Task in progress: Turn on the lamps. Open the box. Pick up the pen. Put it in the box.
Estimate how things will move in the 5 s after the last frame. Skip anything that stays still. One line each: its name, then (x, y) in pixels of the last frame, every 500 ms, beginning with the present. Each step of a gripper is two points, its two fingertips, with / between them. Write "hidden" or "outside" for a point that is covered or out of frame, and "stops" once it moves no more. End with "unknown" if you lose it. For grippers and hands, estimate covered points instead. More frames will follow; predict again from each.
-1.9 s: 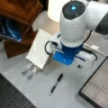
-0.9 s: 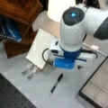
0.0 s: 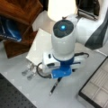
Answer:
gripper: (56, 74)/(72, 71) (54, 78)/(69, 74) (52, 81)/(67, 77) (50, 81)/(64, 77) (49, 83)/(64, 79) (49, 85)/(63, 81) (49, 85)/(63, 81) (49, 85)/(63, 81) (49, 85)/(63, 82) (54, 84)/(58, 83) (57, 83)/(57, 83)

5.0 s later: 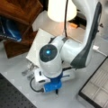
gripper: (57, 83)/(57, 83) (57, 83)/(57, 83) (59, 77)/(59, 77) (61, 76)/(66, 75) (56, 77)/(71, 74) (54, 80)/(69, 76) (53, 83)/(68, 79) (51, 87)/(66, 82) (51, 87)/(65, 83) (51, 86)/(65, 82) (50, 85)/(64, 81)

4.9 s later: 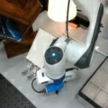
black pen: (57, 84) (57, 84) (57, 84) (57, 84) (58, 85) (59, 82) (62, 77) (64, 70) (67, 59) (81, 59) (95, 59)
gripper: (50, 85)/(64, 81) (50, 85)/(64, 82) (50, 85)/(64, 82) (55, 85)/(60, 83) (57, 84)/(58, 84) (57, 83)/(59, 82) (61, 76)/(63, 76) (63, 68)/(65, 68) (67, 59)/(69, 59) (77, 54)/(79, 55) (95, 58)/(97, 59)

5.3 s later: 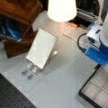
black pen: (103, 61) (106, 73) (106, 80) (106, 82) (106, 83) (106, 84) stops
gripper: (102, 60)/(104, 61) outside outside outside outside outside outside (105, 80)/outside (101, 77)/outside (101, 72)/outside (96, 67)/outside

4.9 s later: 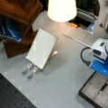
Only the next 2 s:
gripper: (98, 68)/outside (84, 60)/(101, 69) (68, 51)/(83, 60) (60, 47)/(73, 55) (64, 49)/(78, 57)

